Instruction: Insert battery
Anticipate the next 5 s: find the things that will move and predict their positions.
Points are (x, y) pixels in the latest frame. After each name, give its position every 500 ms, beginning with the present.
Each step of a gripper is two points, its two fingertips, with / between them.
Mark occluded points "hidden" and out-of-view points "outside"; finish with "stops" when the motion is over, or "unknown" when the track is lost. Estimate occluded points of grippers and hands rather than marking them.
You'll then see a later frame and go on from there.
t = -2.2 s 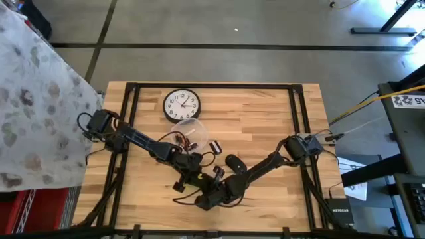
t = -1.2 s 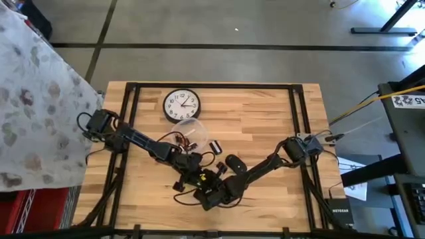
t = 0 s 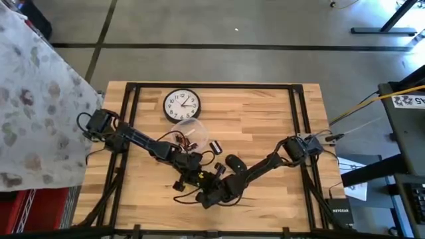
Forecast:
left gripper: (201, 185)/(203, 182) (199, 184)/(201, 181) (199, 184)/(201, 181) (200, 185)/(202, 182) (200, 185)/(202, 183) (192, 181)/(194, 179) (182, 180)/(184, 177) (174, 182)/(176, 178) (167, 185)/(169, 180) (185, 177)/(187, 174) (201, 167)/(203, 164)
right gripper: (197, 189)/(201, 178) (196, 188)/(201, 178) (196, 187)/(201, 178) (197, 188)/(202, 178) (198, 189)/(203, 178) (202, 190)/(206, 180) (203, 184)/(208, 175) (203, 173)/(206, 165) (202, 162)/(205, 155) (204, 173)/(208, 165) (207, 180)/(211, 172)

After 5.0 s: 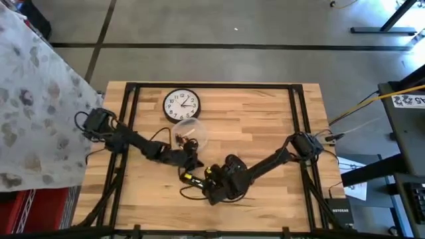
left gripper: (201, 167)/(203, 164) (201, 169)/(203, 166) (201, 170)/(203, 168) (201, 172)/(203, 169) (205, 172)/(207, 169) (208, 177)/(210, 175) (207, 187)/(209, 185) (197, 178)/(200, 176) (201, 180)/(204, 178) stops
right gripper: (207, 180)/(211, 172) (208, 183)/(212, 175) (209, 186)/(213, 177) (210, 188)/(214, 180) (210, 191)/(214, 183) stops

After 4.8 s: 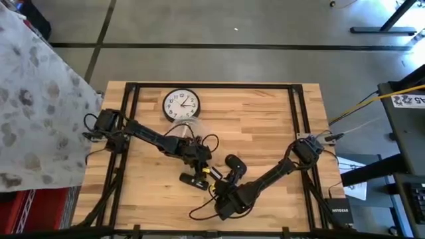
clear plastic tub of batteries: (188, 133) (191, 133) (189, 133) (185, 138) (184, 142) (191, 142) (204, 143) (206, 139) (209, 137) (210, 135) (213, 134)
left gripper: (203, 179)/(206, 177) (203, 182)/(205, 180) (204, 182)/(207, 180) (204, 183)/(206, 181) (198, 182)/(200, 180) (189, 179)/(191, 177) (187, 175)/(189, 173) (198, 181)/(201, 179) (203, 184)/(206, 182) (202, 181)/(204, 179) (199, 170)/(202, 168)

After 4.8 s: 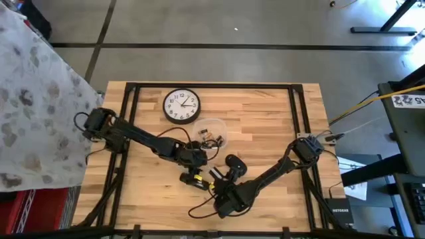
clear plastic tub of batteries: (210, 135) (217, 133) (221, 131) (224, 128) stops
left gripper: (199, 177)/(201, 175) (200, 162)/(203, 160) (203, 169)/(207, 166) (207, 175)/(212, 171) (208, 177)/(213, 173) (210, 180)/(215, 174) (212, 182)/(216, 176) (213, 181)/(217, 175) stops
right gripper: (211, 189)/(215, 182) (211, 189)/(215, 182) (212, 190)/(217, 182) (214, 190)/(219, 181) (214, 187)/(219, 179) (215, 185)/(219, 177) (216, 183)/(218, 175) (213, 181)/(216, 173) (212, 181)/(215, 174) (213, 184)/(216, 177) (213, 184)/(217, 178)

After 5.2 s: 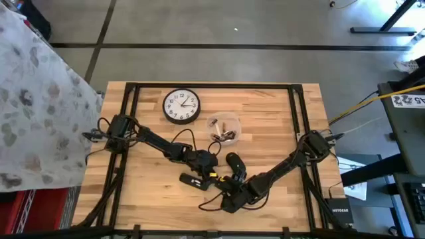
left gripper: (213, 178)/(217, 174) (213, 179)/(217, 175) (213, 180)/(217, 176) (210, 182)/(214, 178) (208, 183)/(211, 179) (204, 185)/(208, 181) (198, 184)/(202, 180) (184, 176)/(187, 174) (174, 174)/(177, 171) stops
right gripper: (214, 185)/(217, 179) (215, 185)/(219, 179) (215, 185)/(219, 180) (211, 186)/(215, 181) (208, 187)/(212, 181) (204, 188)/(208, 182) (203, 188)/(207, 182) (204, 189)/(208, 182) (208, 191)/(212, 183) (205, 191)/(209, 183) (201, 190)/(205, 181)

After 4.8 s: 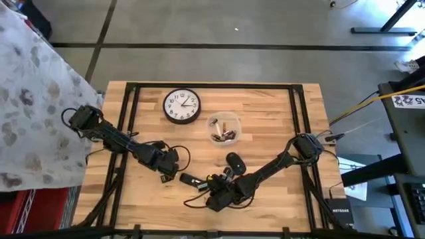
black battery cover with white label: (203, 187) hidden hidden hidden hidden hidden hidden hidden hidden hidden (195, 191)
right gripper: (202, 191)/(206, 183) (199, 189)/(203, 179) (199, 184)/(204, 173) (196, 186)/(202, 175) (195, 186)/(202, 177) (195, 186)/(202, 178) (194, 185)/(202, 179) (193, 185)/(203, 180) stops

